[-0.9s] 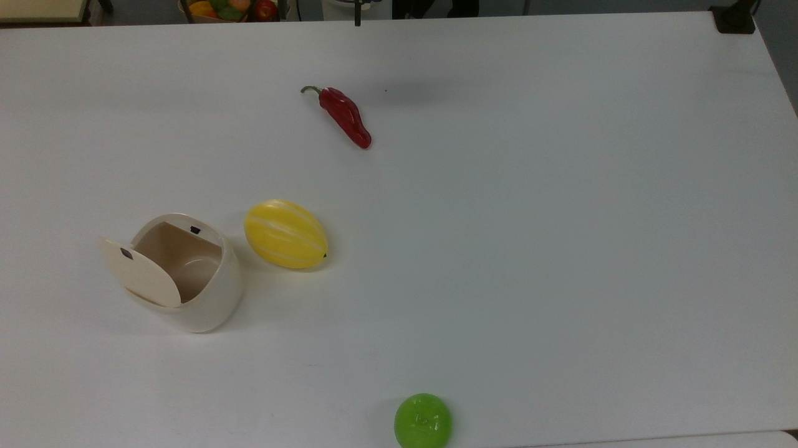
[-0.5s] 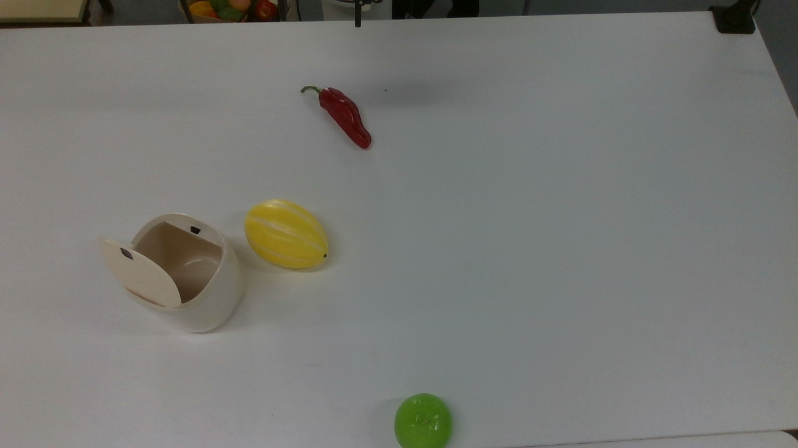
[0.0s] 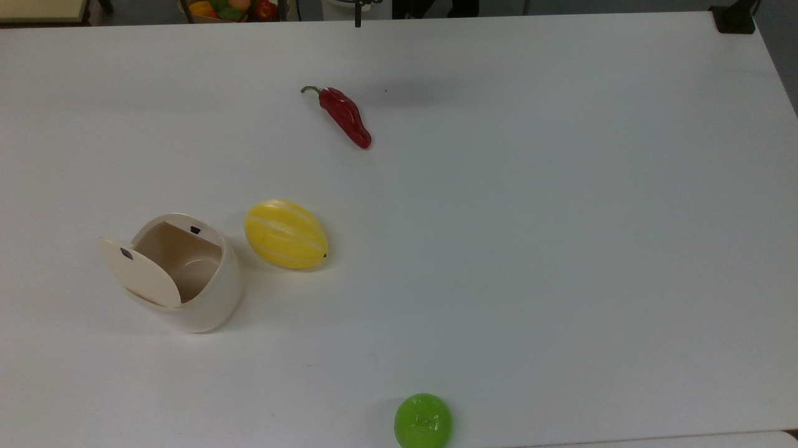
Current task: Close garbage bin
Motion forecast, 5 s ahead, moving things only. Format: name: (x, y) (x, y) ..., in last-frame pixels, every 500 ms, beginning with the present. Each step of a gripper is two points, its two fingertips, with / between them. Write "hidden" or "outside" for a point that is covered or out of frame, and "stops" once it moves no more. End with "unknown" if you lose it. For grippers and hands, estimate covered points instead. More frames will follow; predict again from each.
cream garbage bin lid: (142, 274) (142, 274) (142, 274) (142, 274) (142, 274) (142, 274) (142, 274) (142, 274) (142, 274) (147, 270) (160, 262)
gripper: (288, 19)/(355, 24) (290, 20)/(353, 25) (319, 30)/(326, 30) (317, 32)/(317, 32) (256, 72)/(257, 72) (173, 118)/(173, 118) (115, 173)/(115, 173) (94, 221)/(94, 221) (100, 258)/(101, 258) (120, 262)/(120, 262) (150, 246)/(150, 246)

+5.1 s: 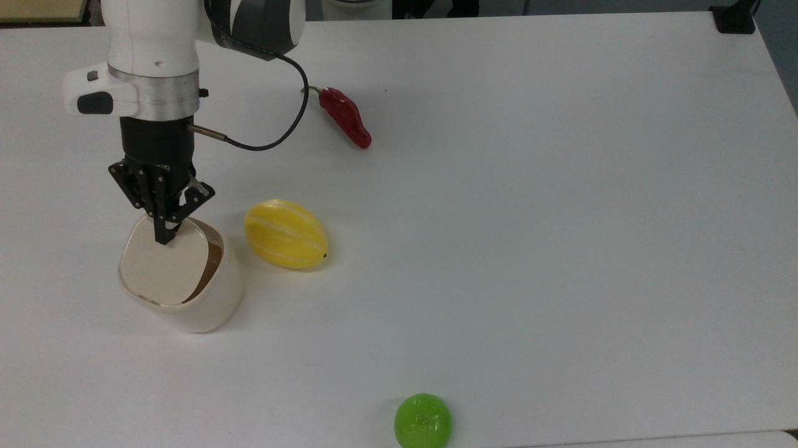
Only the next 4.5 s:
gripper: (165, 241)/(165, 242) (180, 236)/(181, 236) (184, 239)/(184, 239) (185, 239)/(186, 240) (185, 239)/(185, 239) (185, 211)/(186, 211) (274, 130)/(274, 130) (324, 55)/(325, 55) (310, 41)/(345, 43) (285, 33)/(354, 38)

